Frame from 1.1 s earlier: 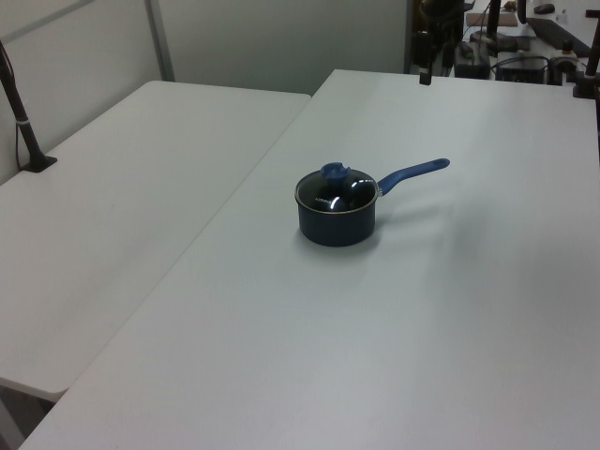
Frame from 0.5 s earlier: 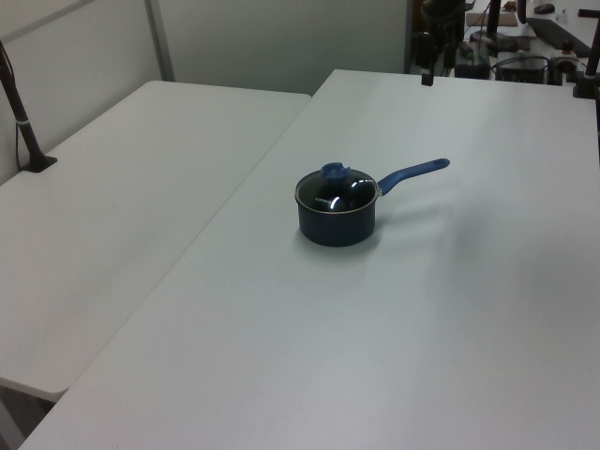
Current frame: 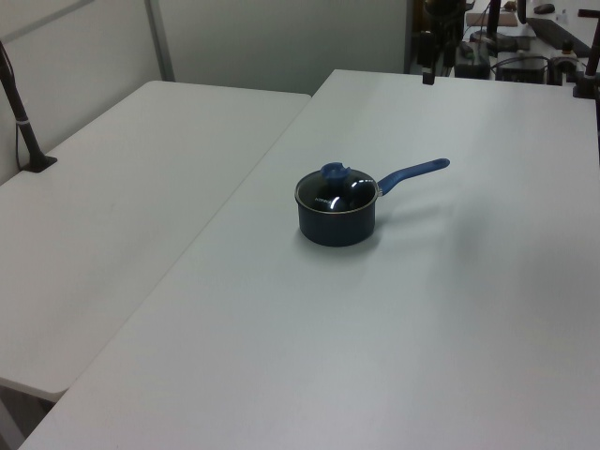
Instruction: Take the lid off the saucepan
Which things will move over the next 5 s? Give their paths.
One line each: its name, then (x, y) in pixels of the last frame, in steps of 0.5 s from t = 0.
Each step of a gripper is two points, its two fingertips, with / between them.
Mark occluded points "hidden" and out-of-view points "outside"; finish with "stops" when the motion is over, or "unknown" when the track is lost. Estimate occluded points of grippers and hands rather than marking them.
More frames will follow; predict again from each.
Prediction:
glass lid with blue knob: (337, 189) (337, 189) (336, 189) (336, 189) (334, 191) (333, 189) (341, 161) (374, 188) (423, 236) (426, 270) (425, 282)
gripper: (448, 68)/(429, 85) (427, 81)/(406, 97) (369, 145)/(338, 159) (343, 169)/(313, 182) (337, 173)/(318, 182) (337, 172)/(319, 182) (345, 135)/(326, 144) (375, 163)/(360, 176) (421, 213)/(411, 230) (418, 252)/(410, 272) (422, 259)/(414, 280)

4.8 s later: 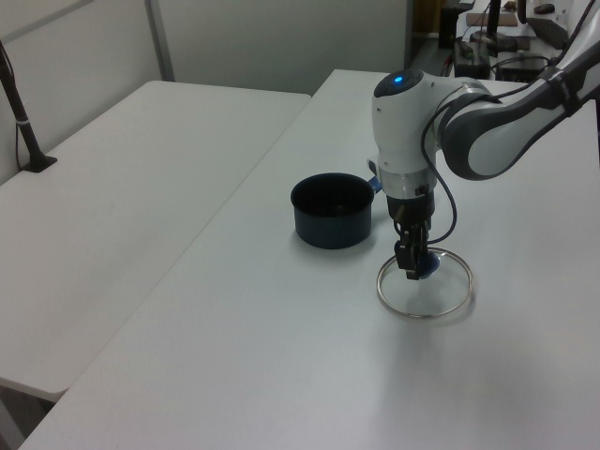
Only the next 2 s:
gripper: (421, 258)/(413, 279) (423, 260)/(415, 280) (424, 272)/(415, 294) (416, 256)/(401, 286) (411, 187)/(391, 211)

